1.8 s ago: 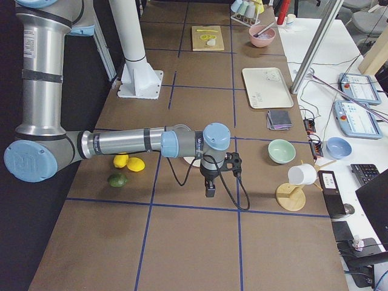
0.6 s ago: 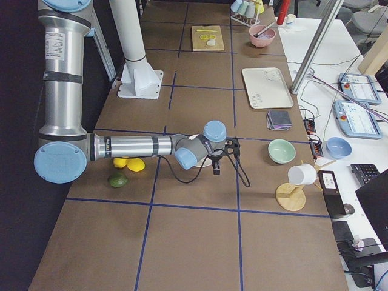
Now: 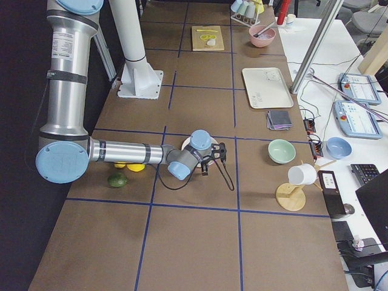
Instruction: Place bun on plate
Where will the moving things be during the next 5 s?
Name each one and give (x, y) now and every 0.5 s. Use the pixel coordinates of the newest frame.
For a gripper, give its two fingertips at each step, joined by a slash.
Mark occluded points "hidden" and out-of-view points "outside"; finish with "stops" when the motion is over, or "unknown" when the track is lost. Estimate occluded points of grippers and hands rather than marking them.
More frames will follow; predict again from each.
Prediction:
cream round plate: (199, 150) (199, 150) (203, 140) (214, 111) (223, 90) (219, 87) (213, 86) stops
left gripper: (205, 175)/(205, 170) (203, 174)/(203, 170) (206, 162)/(206, 159) (220, 130)/(220, 126) (227, 106)/(227, 103) (220, 103)/(220, 100) (213, 100)/(213, 97) (215, 104)/(215, 101) (228, 115)/(228, 112) (246, 148)/(246, 145) (232, 168)/(232, 165)

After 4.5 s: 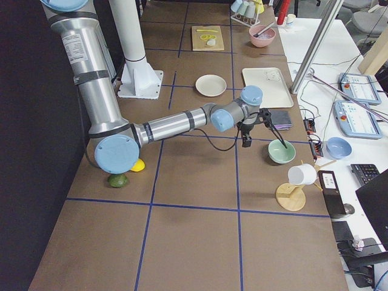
small white bun: (211, 42) (211, 42) (211, 42) (211, 42) (211, 42) (211, 42) (211, 42) (211, 42) (211, 42) (212, 51) (214, 61)
left gripper: (246, 147)/(246, 144) (232, 168)/(232, 165) (219, 188)/(219, 185) (205, 209)/(205, 206) stops
right gripper: outside outside outside outside outside (211, 37)/(211, 34) (209, 42)/(210, 38) (210, 44)/(210, 41) (211, 44)/(211, 41) (213, 53)/(213, 50) (215, 62)/(215, 59)

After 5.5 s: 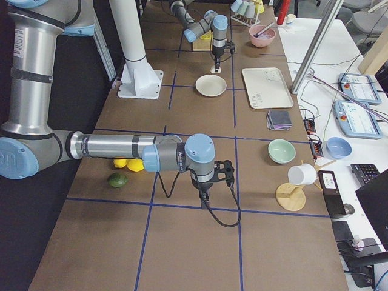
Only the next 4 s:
small white bun: (215, 70) (212, 78) (210, 85) stops
right gripper: (216, 72)/(216, 69) (214, 81)/(214, 77) (212, 89)/(212, 85) (216, 64)/(216, 61) (220, 39)/(220, 36) outside outside outside outside

